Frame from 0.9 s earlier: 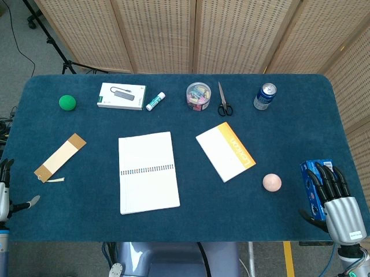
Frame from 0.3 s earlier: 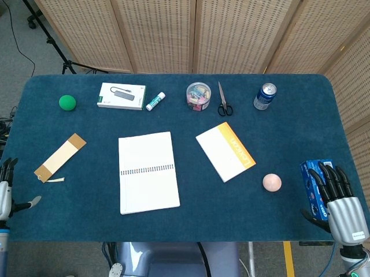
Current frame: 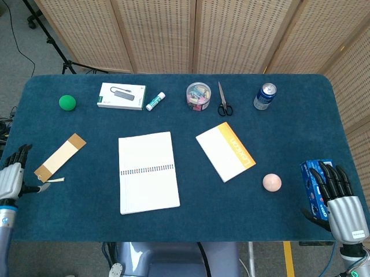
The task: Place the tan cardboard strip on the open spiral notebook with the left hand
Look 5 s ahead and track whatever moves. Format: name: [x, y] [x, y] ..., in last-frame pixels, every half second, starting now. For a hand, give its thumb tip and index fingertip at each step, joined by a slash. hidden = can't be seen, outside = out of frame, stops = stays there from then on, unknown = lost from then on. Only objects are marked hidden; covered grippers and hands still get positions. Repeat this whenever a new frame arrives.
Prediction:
tan cardboard strip: [60, 158] [60, 158] [60, 158] [62, 158] [72, 162] [82, 168] [82, 173] stops
left robot hand: [50, 184]/[32, 145] [62, 156]/[49, 122] [77, 160]/[65, 129] [86, 165]/[76, 134] [95, 172]/[90, 139] [102, 188]/[105, 153] [91, 182]/[89, 146] [78, 182]/[69, 150] [81, 182]/[73, 157] [83, 182]/[76, 160] [84, 182]/[77, 163]

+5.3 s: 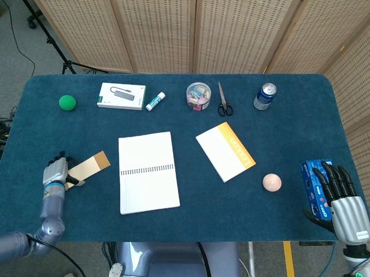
tan cardboard strip: [82, 173] [82, 172] [82, 171] [93, 168] [125, 172] [142, 177] [146, 179] [149, 179] [151, 180] stops
left robot hand: [84, 182]/[78, 164] [84, 182]/[78, 163] [83, 181]/[77, 162] [94, 178]/[90, 158] [124, 184]/[126, 162] [140, 189]/[141, 167] [144, 191]/[144, 170] [148, 191]/[148, 170] [150, 192]/[150, 171] [151, 192]/[151, 168] [147, 185]/[147, 150]

